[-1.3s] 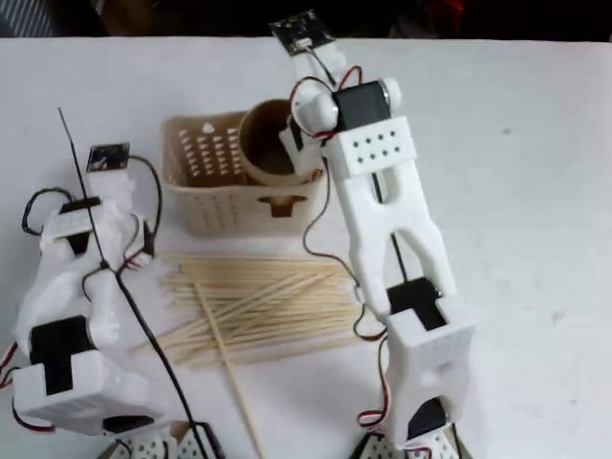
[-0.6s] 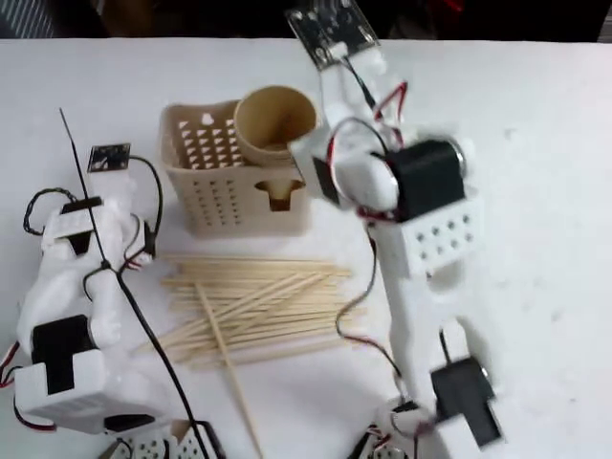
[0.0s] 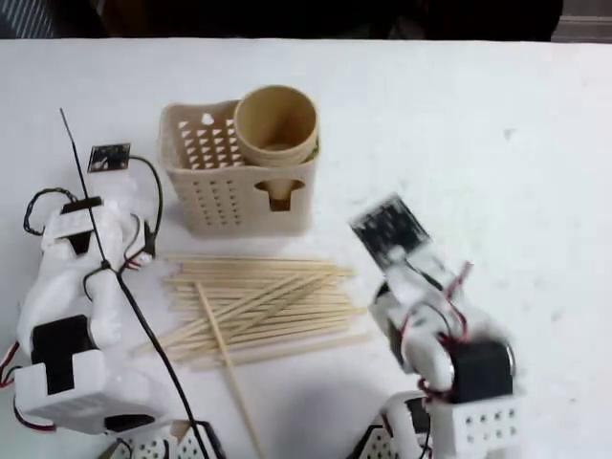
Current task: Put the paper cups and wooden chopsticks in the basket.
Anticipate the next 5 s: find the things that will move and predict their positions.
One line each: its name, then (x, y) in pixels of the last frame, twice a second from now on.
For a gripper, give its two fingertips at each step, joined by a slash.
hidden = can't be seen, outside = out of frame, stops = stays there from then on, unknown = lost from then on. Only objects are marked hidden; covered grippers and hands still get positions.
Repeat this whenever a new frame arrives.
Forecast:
left gripper: (119, 254)/(132, 254) (119, 254)/(132, 254) (119, 254)/(132, 254) (119, 254)/(132, 254) (119, 254)/(132, 254) (120, 242)/(134, 243) (169, 232)/(182, 236) (185, 231)/(198, 235) (190, 231)/(202, 235) (194, 231)/(207, 234) (195, 231)/(207, 234)
right gripper: (384, 304)/(407, 289) (397, 316)/(416, 303) (409, 327)/(425, 318) (421, 339)/(433, 333) stops

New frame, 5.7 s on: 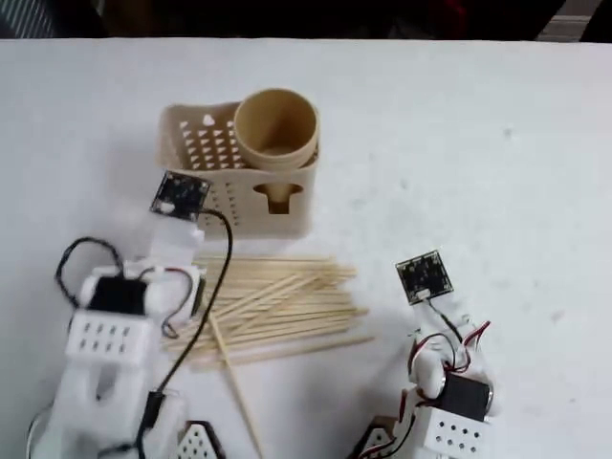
wooden chopstick: (256, 318) (256, 318) (256, 318) (255, 311) (253, 304) (252, 298) (251, 292) (251, 291) (251, 291) (250, 285) (248, 275)
wooden chopstick: (230, 371) (230, 371) (230, 371) (257, 356) (284, 342) (295, 336) stops
wooden chopstick: (283, 353) (283, 353) (283, 353) (282, 339) (281, 324) (280, 318) stops
wooden chopstick: (262, 340) (262, 340) (262, 340) (265, 334) (268, 327) stops
wooden chopstick: (241, 312) (241, 312) (241, 312) (240, 308) (239, 304) (238, 300) stops
wooden chopstick: (216, 315) (216, 315) (216, 315) (216, 310) (216, 306) (216, 302) stops
left gripper: (176, 260)/(189, 263) (191, 290)/(194, 322) (214, 279)/(205, 340) (217, 284)/(211, 333) (221, 288)/(218, 325) (222, 290)/(224, 319) (222, 290)/(230, 314) (242, 285)/(249, 302) (262, 279)/(267, 291) (267, 272)/(271, 281) (261, 264)/(266, 274)

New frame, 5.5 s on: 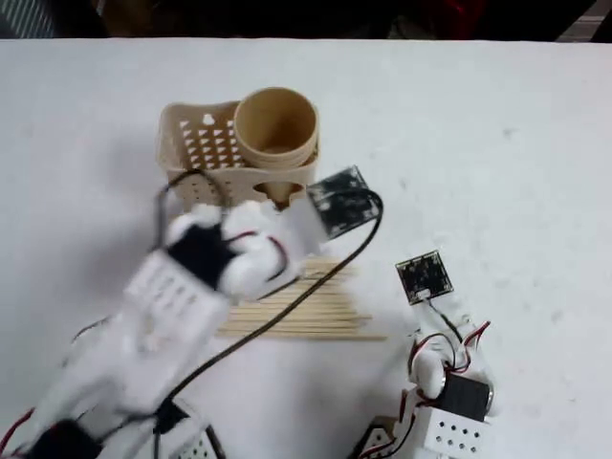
wooden chopstick: (247, 266) (207, 139) (182, 63) (195, 102) (230, 140) stops
wooden chopstick: (280, 318) (280, 318) (280, 318) (280, 318) (280, 318) (280, 318) (280, 318) (280, 318) (282, 327) (288, 347) (289, 351)
wooden chopstick: (269, 324) (269, 324) (269, 324) (269, 324) (269, 324) (269, 324) (269, 324) (269, 324) (270, 334) (273, 358) (274, 363)
left gripper: (255, 256)/(261, 266) (206, 103)/(217, 106) (173, 31)/(188, 29) (153, 85)/(172, 85) (171, 165)/(190, 173) (240, 266)/(251, 287) (267, 269)/(278, 291) (266, 268)/(275, 288) (264, 266)/(271, 282) (261, 263)/(268, 278) (259, 256)/(268, 275)

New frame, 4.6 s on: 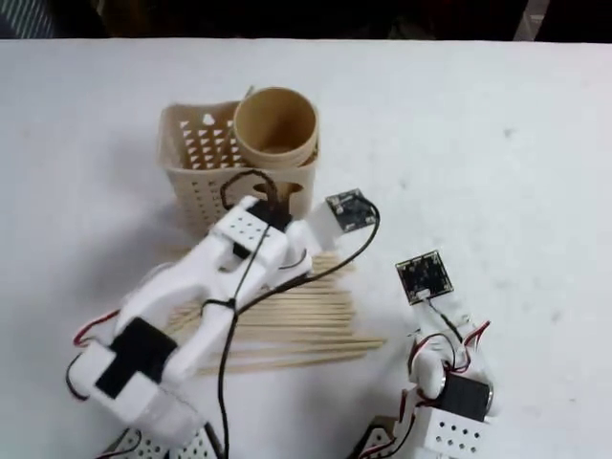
wooden chopstick: (289, 351) (289, 351) (289, 351) (289, 349) (289, 335) (288, 298) (283, 233) (257, 163) (200, 100) (178, 77) (202, 103)
wooden chopstick: (274, 363) (274, 363) (274, 363) (274, 361) (275, 342) (276, 304) (273, 241) (248, 172) (195, 105) (174, 80) (187, 107)
left gripper: (260, 262)/(268, 277) (258, 254)/(268, 274) (267, 315)/(268, 344) (256, 328)/(256, 361) (255, 328)/(255, 346) (257, 300)/(259, 311) (252, 247)/(258, 257) (228, 179)/(238, 186) (183, 95)/(197, 95) (167, 63)/(183, 61) (162, 97)/(189, 100)

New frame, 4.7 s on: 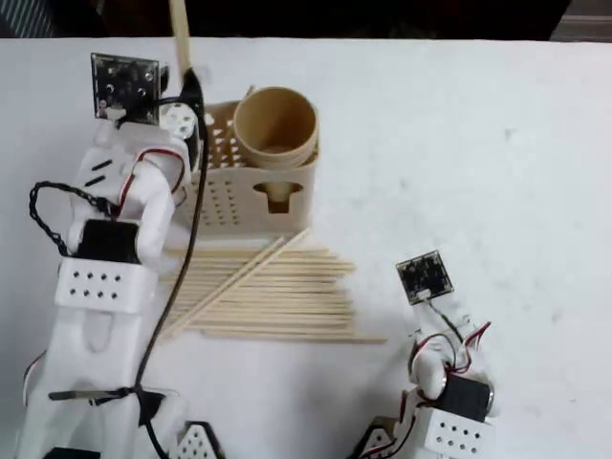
brown paper cup: (276, 128) (276, 128) (276, 128) (276, 128) (276, 128) (276, 128) (278, 122) (280, 113) (279, 119) (278, 126) (278, 126)
wooden chopstick: (230, 140) (230, 140) (230, 140) (230, 140) (230, 140) (230, 140) (232, 134) (234, 127) (233, 134) (231, 141) (231, 141)
wooden chopstick: (188, 80) (212, 117) (226, 140) (226, 140) (226, 140) (226, 140) (227, 135) (229, 128) (228, 134) (228, 141) (228, 141)
wooden chopstick: (185, 84) (187, 122) (188, 145) (188, 145) (188, 145) (188, 145) (190, 141) (191, 135) (191, 141) (191, 146) (191, 146)
left gripper: (164, 67)/(190, 68) (161, 118)/(189, 121) (191, 183)/(215, 195) (240, 248)/(256, 269) (240, 266)/(255, 286) (241, 266)/(256, 286) (241, 258)/(256, 277) (241, 249)/(256, 267) (232, 257)/(247, 276) (218, 272)/(234, 293) (216, 281)/(231, 302)

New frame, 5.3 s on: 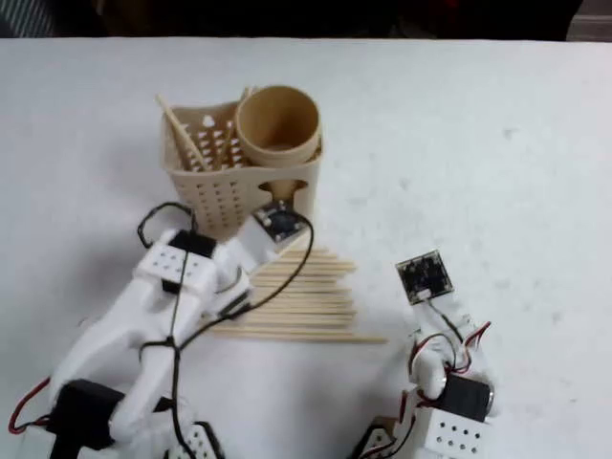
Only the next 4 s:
wooden chopstick: (236, 285) (236, 285) (236, 285) (236, 284) (236, 282) (236, 284) (240, 275) (247, 259) (254, 243)
wooden chopstick: (213, 296) (213, 296) (213, 296) (213, 296) (213, 295) (213, 295) (216, 286) (222, 271) (227, 256)
left gripper: (214, 280)/(229, 301) (211, 282)/(226, 302) (209, 284)/(223, 303) (207, 286)/(220, 303) (208, 289)/(218, 301) (210, 291)/(218, 301) (213, 285)/(221, 295) (215, 273)/(223, 282) (218, 260)/(226, 270)

